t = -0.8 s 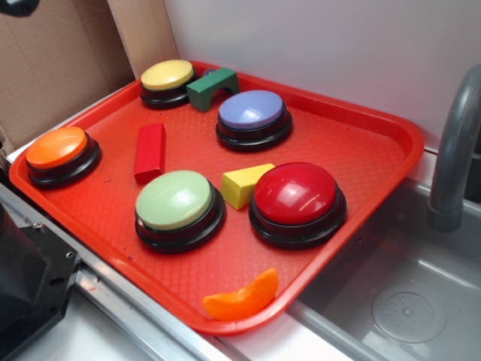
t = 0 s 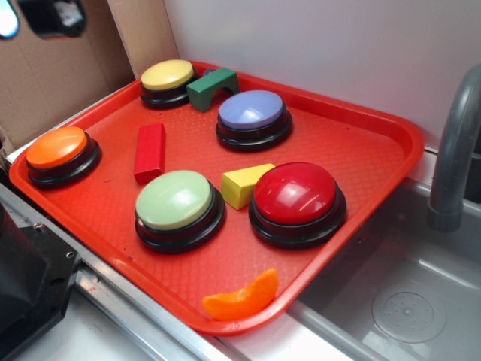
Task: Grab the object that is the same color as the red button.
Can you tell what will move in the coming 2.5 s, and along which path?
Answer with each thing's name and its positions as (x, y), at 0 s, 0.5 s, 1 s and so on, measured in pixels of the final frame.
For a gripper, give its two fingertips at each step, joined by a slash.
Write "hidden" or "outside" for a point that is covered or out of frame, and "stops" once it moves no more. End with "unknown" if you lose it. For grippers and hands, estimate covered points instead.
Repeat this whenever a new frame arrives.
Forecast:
red rectangular block: (150, 153) (150, 153) (150, 153) (149, 153) (147, 153) (138, 115)
robot's right gripper: (13, 39)/(67, 36) (69, 107)/(130, 90) (118, 158)/(172, 142) (134, 175)/(182, 159) (143, 168)/(178, 156) (131, 107)/(169, 102)

